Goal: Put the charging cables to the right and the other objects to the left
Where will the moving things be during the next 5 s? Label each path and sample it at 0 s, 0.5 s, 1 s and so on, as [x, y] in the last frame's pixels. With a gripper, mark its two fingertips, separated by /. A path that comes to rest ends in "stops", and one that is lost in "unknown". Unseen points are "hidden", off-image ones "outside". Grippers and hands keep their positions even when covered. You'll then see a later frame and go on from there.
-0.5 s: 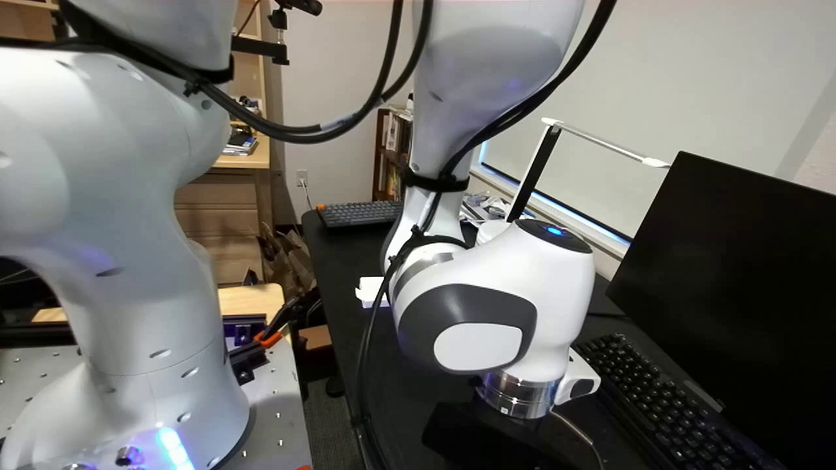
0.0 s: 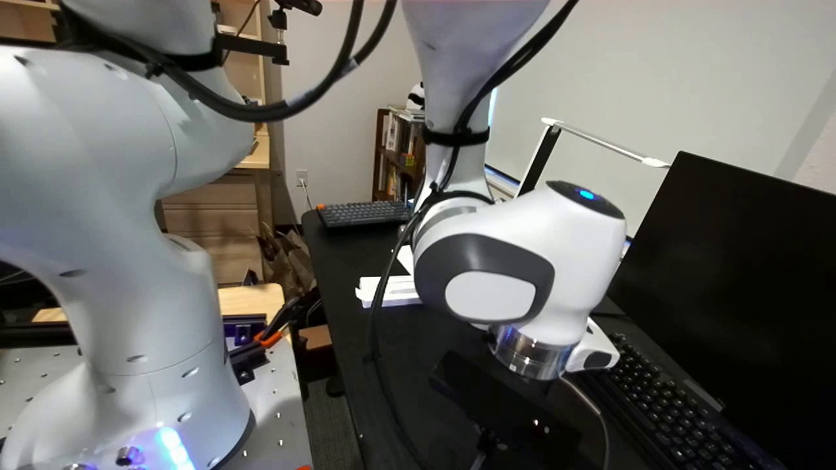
thin dark pen: hidden hidden [464, 202] [496, 189] [504, 198] [514, 238] [508, 234] [501, 228] stops
gripper: [489, 453]/[483, 448] [487, 335]/[482, 332] [471, 212]/[467, 211] [509, 185]/[504, 184] [515, 198]/[511, 197] [526, 236]/[521, 234] [523, 247]/[519, 245] [501, 226]/[497, 224] [506, 229]/[501, 228] [517, 237]/[497, 231] [538, 211]/[496, 202]

